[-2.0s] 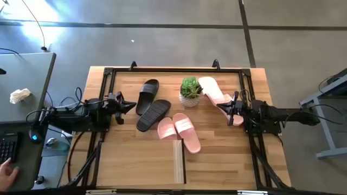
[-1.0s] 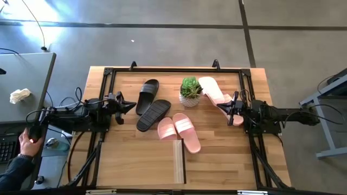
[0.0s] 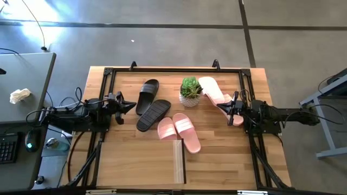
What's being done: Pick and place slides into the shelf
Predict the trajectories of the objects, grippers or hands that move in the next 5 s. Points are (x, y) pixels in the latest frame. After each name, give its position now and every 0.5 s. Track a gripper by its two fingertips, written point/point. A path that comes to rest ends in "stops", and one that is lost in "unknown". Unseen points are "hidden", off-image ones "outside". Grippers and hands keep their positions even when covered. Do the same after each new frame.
robot's left gripper: (137, 104)/(137, 104) (137, 104)/(137, 104) (134, 99)/(134, 99) (126, 88)/(126, 88) (120, 82)/(120, 82) (133, 85)/(133, 85) (140, 97)/(140, 99) (149, 92)/(150, 99) (146, 89)/(147, 94) (147, 86)/(148, 92) (145, 87)/(145, 87)

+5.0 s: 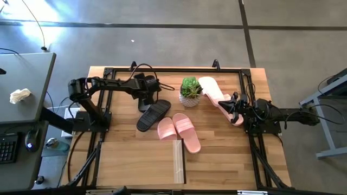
black slide sandal: (147, 94) (143, 90) (131, 95) (124, 109) (119, 120) (120, 120) (122, 123) stops
robot's left gripper: (145, 87)/(145, 87) (137, 80)/(137, 80) (123, 86)/(123, 86) (118, 101)/(118, 101) (115, 110)/(115, 110) (118, 113)/(118, 113) (119, 117)/(120, 119) (119, 115)/(121, 122) (124, 103)/(127, 107) (130, 96)/(131, 97) (131, 105)/(131, 105)

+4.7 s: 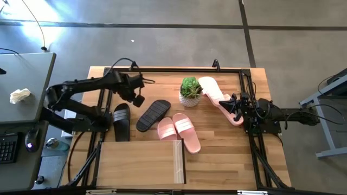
black slide sandal: (122, 123) (121, 125) (120, 126) (119, 127) (119, 132) (119, 138) (119, 141) (119, 141) (119, 141) (119, 141) (119, 145)
robot's left gripper: (131, 100)/(131, 100) (129, 108)/(129, 108) (128, 108)/(128, 108) (126, 115)/(126, 115) (128, 123)/(128, 123) (127, 127)/(127, 127) (127, 112)/(127, 112) (124, 118)/(125, 118) (124, 119)/(124, 119) (124, 120)/(124, 120) (124, 129)/(124, 129)

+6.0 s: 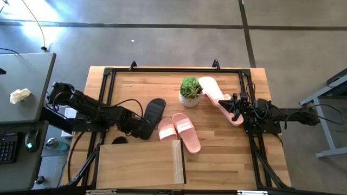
robot's left gripper: (127, 131)/(127, 131) (132, 125)/(132, 125) (147, 111)/(147, 111) (164, 104)/(168, 107) (162, 104)/(166, 107) (153, 103)/(157, 107) (147, 99)/(151, 103) (149, 101)/(154, 101) (148, 99)/(153, 99) (155, 101)/(159, 101) (157, 103)/(160, 103)

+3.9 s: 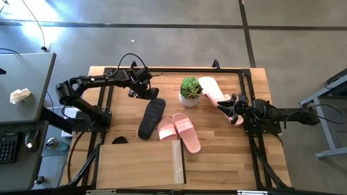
pink slide sandal: (169, 137) (170, 138) (170, 139) (170, 140) (170, 140) (171, 143) (171, 144) stops
robot's left gripper: (148, 100)/(153, 100) (152, 102)/(156, 102) (157, 102)/(160, 102) (157, 104)/(160, 105) (158, 103)/(161, 105) (163, 107)/(165, 109) (163, 108)/(164, 110) (164, 109)/(164, 109) (165, 108)/(165, 108) (165, 108)/(165, 108) (163, 110)/(163, 111)
robot's right gripper: (217, 106)/(217, 103) (217, 106)/(217, 103) (217, 106)/(217, 103) (217, 106)/(217, 103) (217, 106)/(217, 104) (217, 107)/(217, 104) (217, 107)/(217, 104) (217, 107)/(216, 104) (218, 108)/(217, 105) (201, 112)/(200, 107) (185, 114)/(182, 109)

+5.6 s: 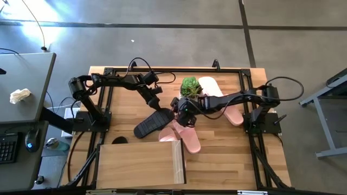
black slide sandal: (154, 123) (154, 123) (153, 123) (152, 122) (152, 118) (152, 109) (152, 103) (154, 99) stops
robot's left gripper: (161, 111)/(161, 112) (161, 111)/(161, 111) (161, 111)/(161, 112) (161, 110)/(162, 111) (164, 100)/(165, 101) (156, 88)/(157, 90) (144, 78)/(145, 81) (139, 88)/(140, 92) (139, 97)/(139, 100) (138, 90)/(140, 101) (138, 92)/(140, 104)
robot's right gripper: (175, 117)/(171, 113) (175, 119)/(171, 115) (172, 118)/(168, 114) (168, 114)/(167, 112) (168, 110)/(168, 109) (170, 99)/(170, 99) (174, 85)/(174, 85) (175, 89)/(175, 89) (173, 92)/(173, 92) (173, 93)/(173, 93) (172, 97)/(172, 97)

